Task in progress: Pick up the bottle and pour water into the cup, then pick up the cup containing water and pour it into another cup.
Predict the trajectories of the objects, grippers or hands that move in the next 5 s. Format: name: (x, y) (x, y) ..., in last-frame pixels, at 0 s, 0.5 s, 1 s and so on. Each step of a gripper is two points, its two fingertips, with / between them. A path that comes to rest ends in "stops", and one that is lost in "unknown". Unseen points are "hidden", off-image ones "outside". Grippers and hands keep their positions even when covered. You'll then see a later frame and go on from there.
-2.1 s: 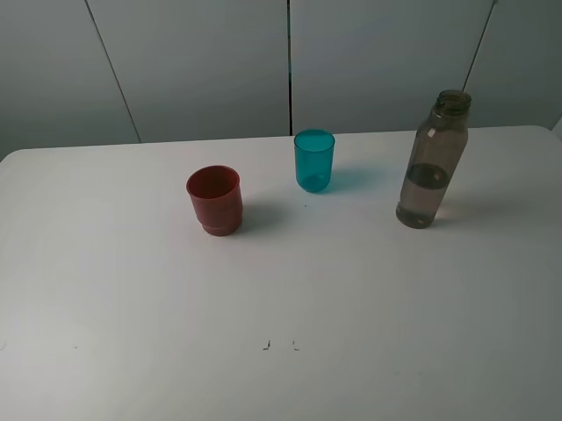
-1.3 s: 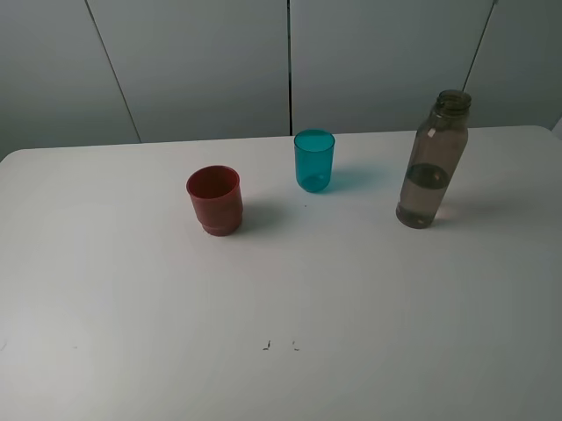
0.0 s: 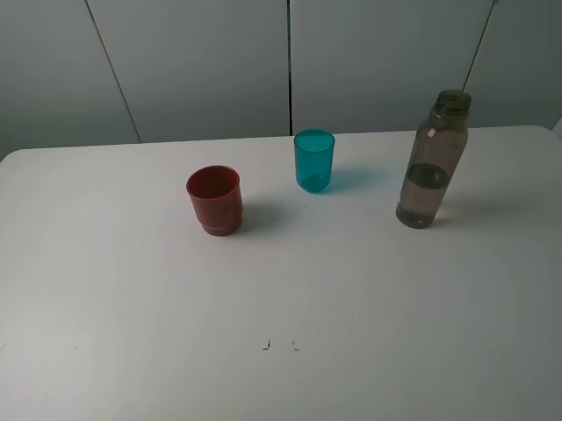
black robot gripper: outside outside (497, 145)/(501, 137) (467, 171)/(475, 164) (433, 198)/(452, 189) (410, 212)/(443, 200) (409, 201)/(448, 190) (400, 189)/(444, 177) (390, 181)/(436, 168) (392, 173)/(438, 161) (393, 170)/(439, 159)

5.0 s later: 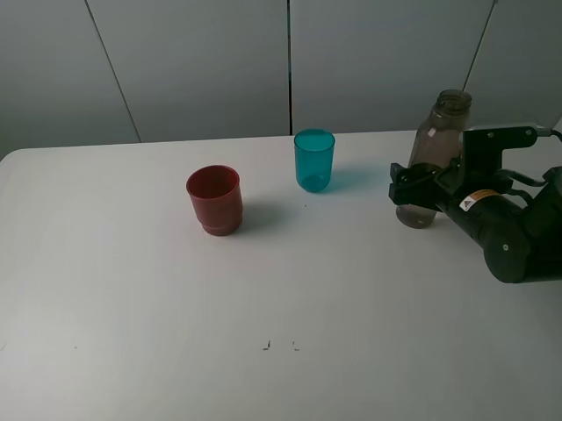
smoky transparent bottle: (434, 160) (434, 159) (433, 158) (429, 155) (415, 136) (388, 96) (371, 73) (360, 79) (358, 80) (359, 84) (363, 87)
black robot gripper: (393, 170)/(439, 159) (398, 166)/(439, 157) (400, 163)/(438, 156) (396, 161)/(434, 154) (383, 144)/(421, 136) (358, 109)/(396, 99) (344, 89)/(380, 75) (337, 98)/(368, 75) (338, 100)/(362, 71) (339, 105)/(357, 71) (349, 109)/(363, 71)

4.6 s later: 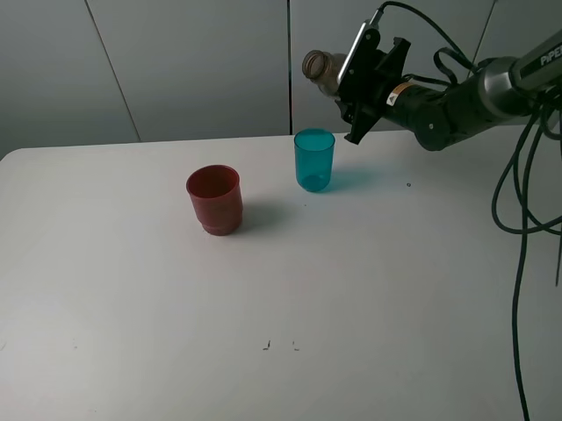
smoky transparent bottle: (359, 85) (364, 88) (367, 89) (368, 89) (369, 88) (371, 88) stops
black robot gripper: (339, 106)/(357, 71) (350, 110)/(363, 72) (359, 112)/(368, 72) (364, 112)/(364, 71) (367, 112)/(363, 71) (371, 111)/(362, 71) (373, 111)/(362, 71) (376, 111)/(363, 71) stops

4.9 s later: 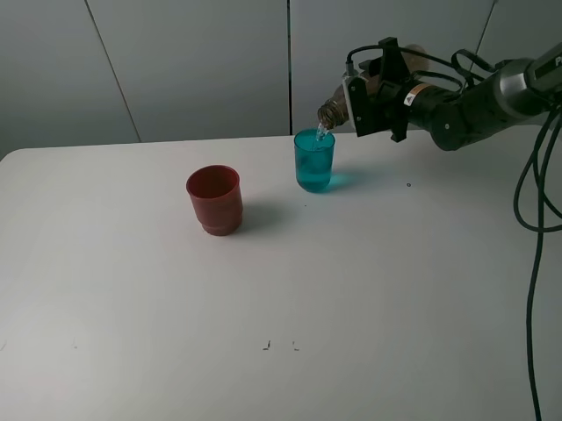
smoky transparent bottle: (375, 86) (374, 86) (374, 86) (372, 90) (371, 96) (377, 101) (413, 95) (437, 95) (432, 107) (429, 115) (431, 118)
black robot gripper: (378, 110)/(361, 71) (378, 110)/(360, 71) (377, 110)/(359, 71) (371, 112)/(363, 76) (361, 117)/(369, 83) (359, 119)/(381, 90) (386, 110)/(418, 91) (405, 106)/(444, 95) (401, 116)/(439, 106) (399, 123)/(436, 114) (395, 133)/(440, 120)

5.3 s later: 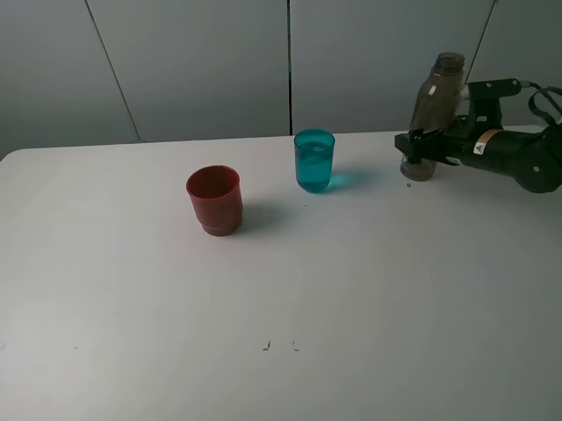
black robot gripper: (395, 141)/(448, 125) (404, 165)/(453, 146) (359, 210)/(403, 177) (331, 201)/(373, 170) (308, 193)/(348, 163) (308, 191)/(348, 160) (305, 187)/(346, 154) (298, 176)/(340, 146) (294, 174)/(335, 146) (287, 169)/(329, 145) (286, 165)/(328, 143)

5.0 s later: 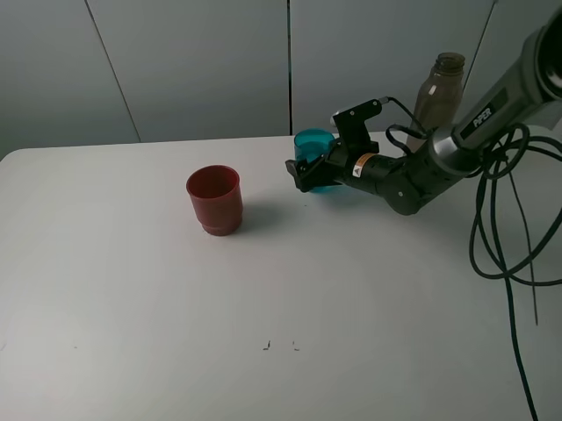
teal translucent cup: (313, 160) (313, 160) (317, 158) (318, 158) (306, 147) (285, 127) (264, 115) (251, 123) (246, 126) (242, 114) (239, 110)
black robot gripper: (286, 165)/(328, 143) (285, 161)/(326, 141) (290, 158)/(325, 144) (292, 157)/(325, 145) (280, 148)/(313, 134) (258, 128)/(291, 114) (236, 120)/(268, 103) (224, 134)/(253, 111) (220, 141)/(245, 113) (217, 133)/(239, 101) (214, 131)/(234, 97)

